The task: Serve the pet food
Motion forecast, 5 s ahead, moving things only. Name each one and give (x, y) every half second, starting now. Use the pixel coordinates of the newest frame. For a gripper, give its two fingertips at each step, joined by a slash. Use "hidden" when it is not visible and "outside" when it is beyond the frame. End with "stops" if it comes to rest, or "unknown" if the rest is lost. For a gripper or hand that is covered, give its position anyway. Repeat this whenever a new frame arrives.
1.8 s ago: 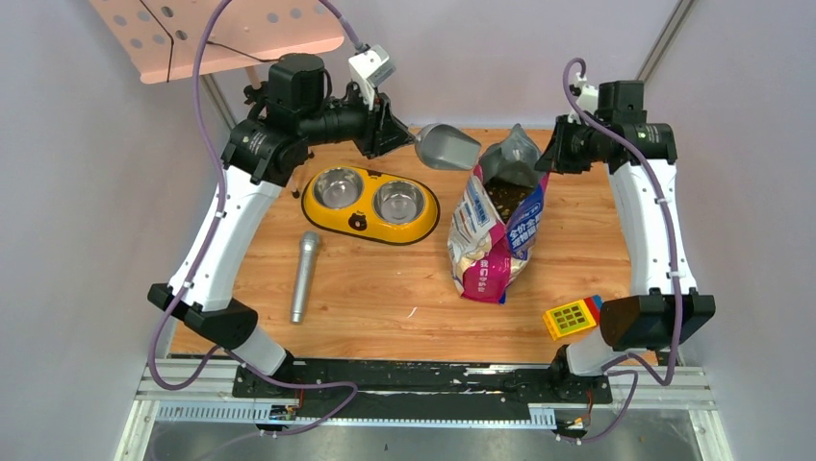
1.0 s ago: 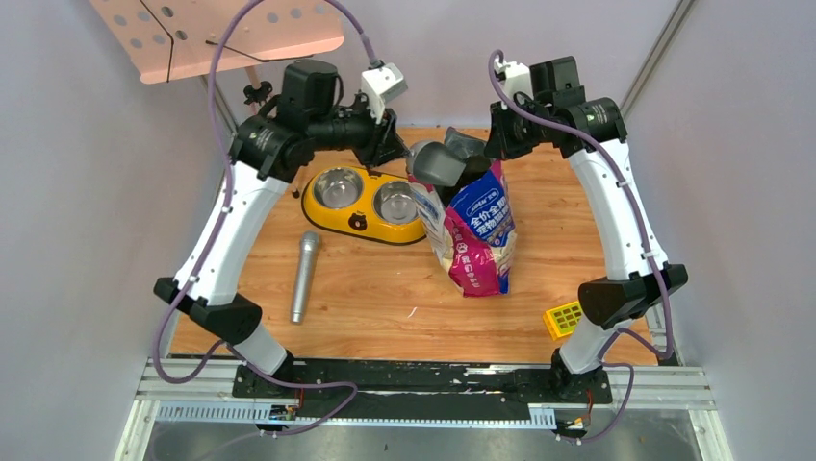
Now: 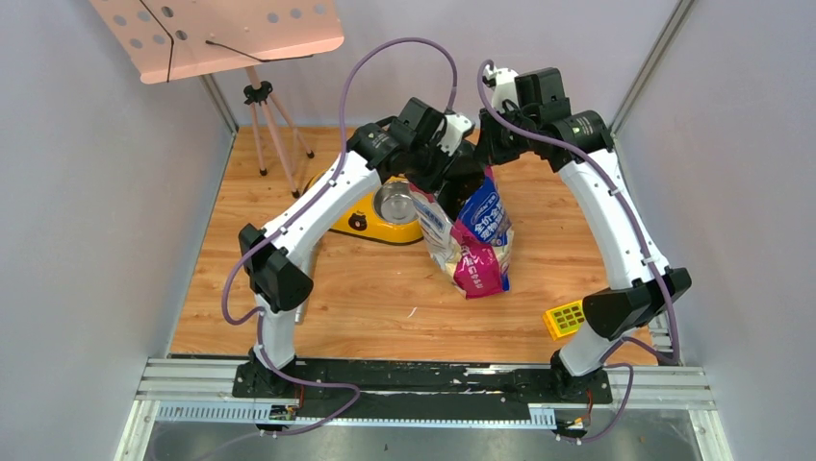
metal scoop: (456, 186) (475, 198) (478, 199) (478, 190) (470, 181) (469, 173) (465, 162) (455, 158) (424, 159) (362, 163) (335, 171)
pink and blue pet food bag: (467, 222) (477, 219) (480, 219) stops
robot's left gripper: (436, 184)/(441, 189) (464, 186)/(468, 190) (466, 181)/(470, 181) (439, 160)/(442, 157) (418, 157)/(419, 152) (416, 156)/(418, 150) (418, 146)/(419, 139) (414, 142)/(414, 136) (381, 134)/(381, 128) (312, 163)/(311, 156) (285, 180)/(284, 174)
robot's right gripper: (475, 156)/(477, 155) (504, 158)/(506, 158) stops

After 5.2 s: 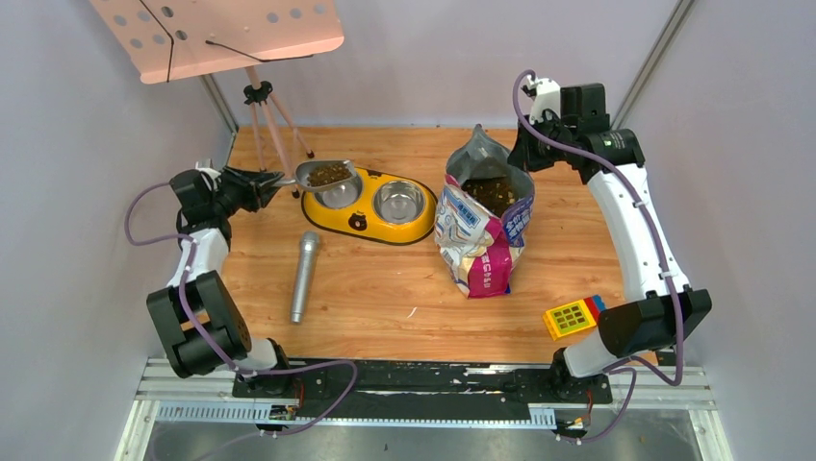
metal scoop: (323, 174) (318, 180) (313, 185) (314, 187) (301, 183) (310, 184) (394, 177) (463, 142) (471, 169) (473, 183) (472, 191)
robot's left gripper: (280, 179)/(280, 174) (276, 194)/(276, 188) (276, 180)/(279, 175) (294, 177)/(299, 174) (273, 170)/(280, 167) (277, 172)/(283, 170) (354, 150)/(359, 153) (441, 115)/(445, 121) (461, 142)/(467, 146) (465, 163)/(471, 166) (464, 175)/(471, 178)

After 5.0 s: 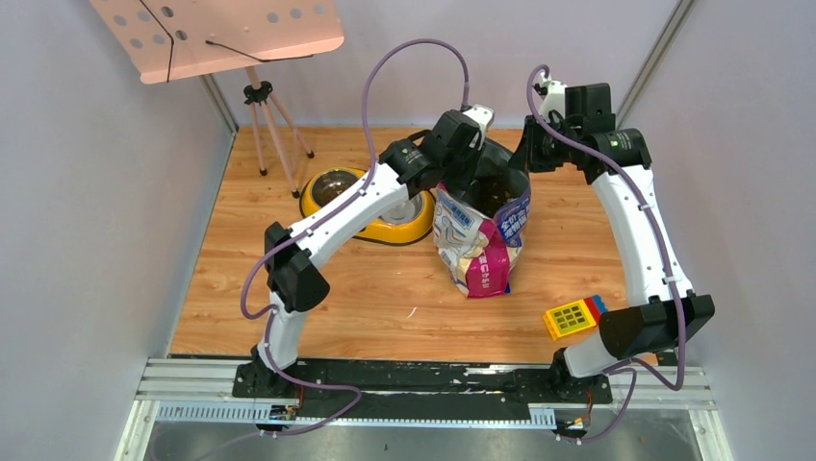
metal scoop: (472, 191) (469, 192) (472, 193) (474, 187) (466, 177) (462, 174) (462, 171) (463, 171) (462, 171) (460, 161) (468, 152)
robot's left gripper: (463, 175)/(470, 177) (470, 179)/(476, 181) (472, 180)/(478, 180) (455, 172)/(459, 170) (429, 153)/(433, 149) (421, 146)/(423, 141) (424, 144)/(427, 139) (414, 144)/(418, 140) (417, 148)/(421, 144) (418, 142)/(421, 137) (424, 138)/(424, 131)
robot's right gripper: (510, 163)/(511, 163) (511, 168)/(512, 168) (514, 171)/(515, 171) (515, 171)/(516, 170) (519, 171)/(521, 171) stops

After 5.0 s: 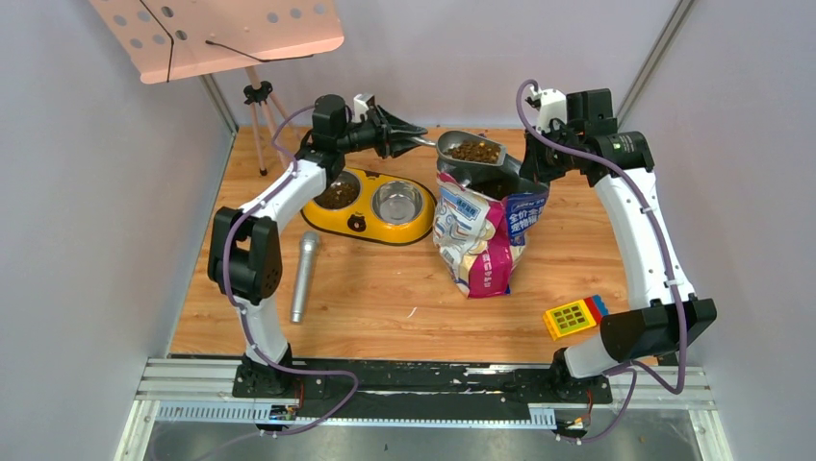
metal scoop: (468, 152) (458, 153) (434, 156) (404, 168) (375, 180) (371, 188) (379, 191) (379, 192) (374, 186) (369, 184) (364, 179)
robot's left gripper: (424, 137)/(424, 131) (418, 141)/(419, 135) (379, 139)/(379, 134) (332, 167)/(332, 161) (327, 177)/(328, 172) (334, 178)/(336, 174) (356, 183)/(359, 180) (357, 177)/(362, 175) (354, 167)/(360, 167) (353, 162)/(359, 163) (347, 163)/(353, 164)

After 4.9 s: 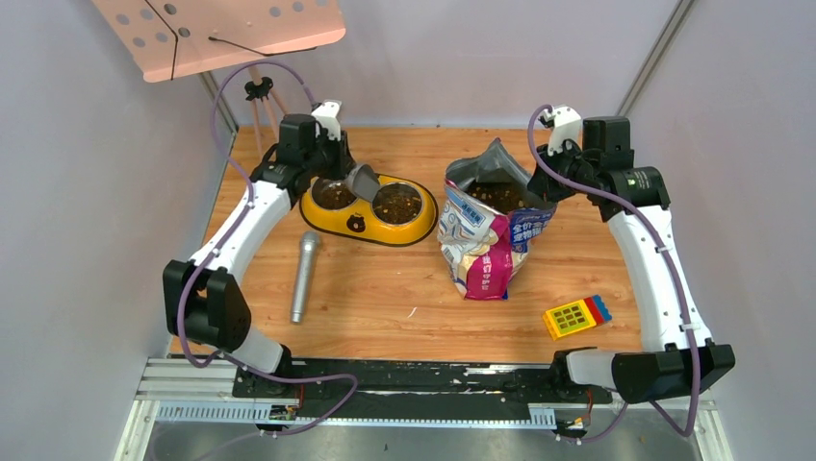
metal scoop: (362, 182) (388, 152) (460, 130) (474, 171) (474, 186) (476, 192) (478, 193) (484, 191) (482, 181) (469, 170) (456, 155)
robot's left gripper: (347, 163)/(353, 164) (349, 120)/(355, 123) (439, 115)/(443, 119) (462, 145)/(468, 148) (470, 176)/(476, 179) (471, 182)/(477, 184) (468, 181)/(474, 182) (470, 170)/(475, 169) (447, 152)/(451, 149) (426, 150)/(429, 145) (413, 139)/(415, 133)
robot's right gripper: (530, 186)/(531, 186) (528, 161)/(530, 160) (523, 159)/(524, 159) stops

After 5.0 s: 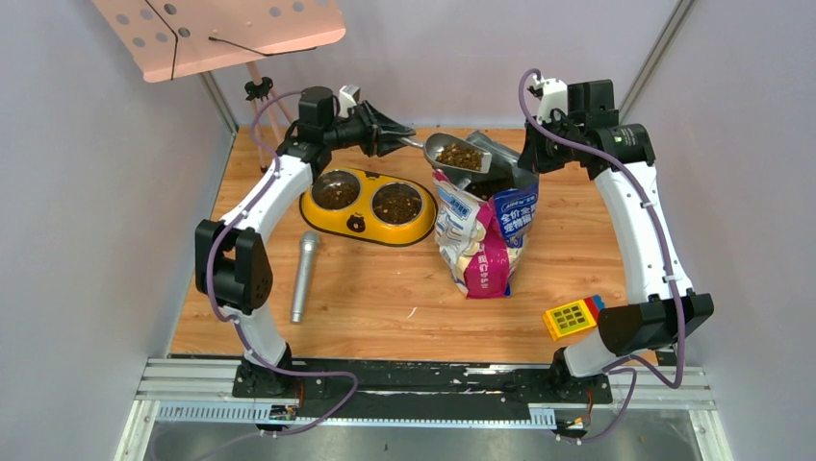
metal scoop: (455, 154) (469, 171) (462, 172) (415, 164) (340, 167) (318, 182) (306, 186) (300, 187) (313, 188) (309, 186) (302, 181)
robot's left gripper: (415, 139)/(416, 134) (426, 150)/(427, 144) (419, 152)/(420, 147) (372, 151)/(372, 145) (296, 167)/(295, 161) (276, 184)/(276, 179) (266, 188)/(267, 182) (266, 181)/(269, 176) (287, 177)/(290, 172) (284, 176)/(287, 172) (274, 169)/(278, 165)

